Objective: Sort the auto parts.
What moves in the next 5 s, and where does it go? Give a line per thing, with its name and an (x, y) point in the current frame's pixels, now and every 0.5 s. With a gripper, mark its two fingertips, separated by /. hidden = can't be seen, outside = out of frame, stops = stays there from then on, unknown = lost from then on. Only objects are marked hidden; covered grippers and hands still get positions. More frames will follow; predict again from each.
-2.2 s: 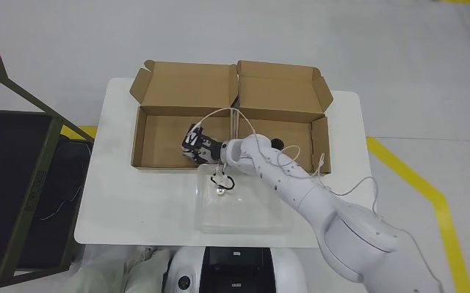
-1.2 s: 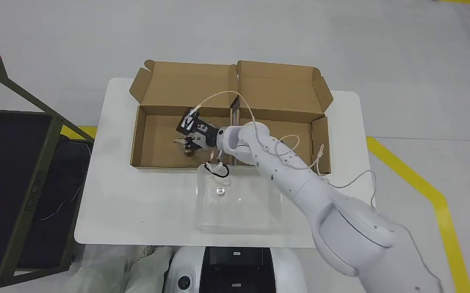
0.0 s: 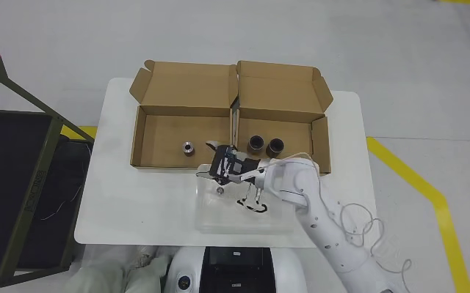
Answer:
small silver metal part: (220, 191) (220, 191) (220, 191) (220, 191) (220, 191) hidden hidden (219, 177) (219, 156) (218, 135) (234, 114)
robot's right gripper: (197, 178)/(210, 142) (213, 196)/(223, 163) (216, 216)/(222, 186) (218, 208)/(224, 181) (218, 202)/(224, 180) (215, 196)/(218, 186) (214, 188)/(216, 183) (214, 178)/(215, 173) (209, 162)/(211, 156) (215, 136)/(218, 129) (231, 109)/(235, 101)

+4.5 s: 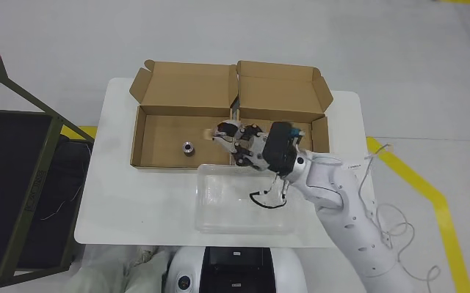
small silver metal part: (218, 135) (234, 114) (239, 103) (229, 108) (219, 116) (212, 130) (206, 141) (205, 146) stops
robot's right gripper: (215, 136)/(218, 129) (231, 109)/(235, 101) (245, 101)/(250, 92) (229, 105)/(233, 98) (215, 117)/(218, 112) (209, 129)/(211, 125) (200, 142)/(203, 138) (200, 147)/(202, 143) (195, 155)/(206, 133) (192, 144)/(206, 118) (212, 143)/(229, 116)

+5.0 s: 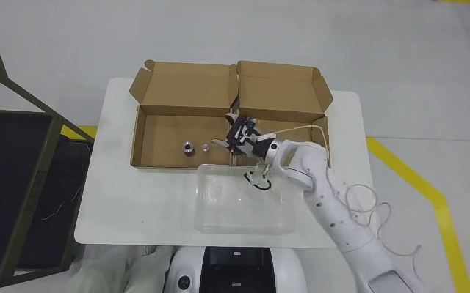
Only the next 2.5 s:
robot's right gripper: (212, 143)/(229, 116) (248, 156)/(280, 119) (277, 160)/(315, 127) (307, 173)/(351, 144) (316, 175)/(364, 148) (316, 175)/(364, 148)

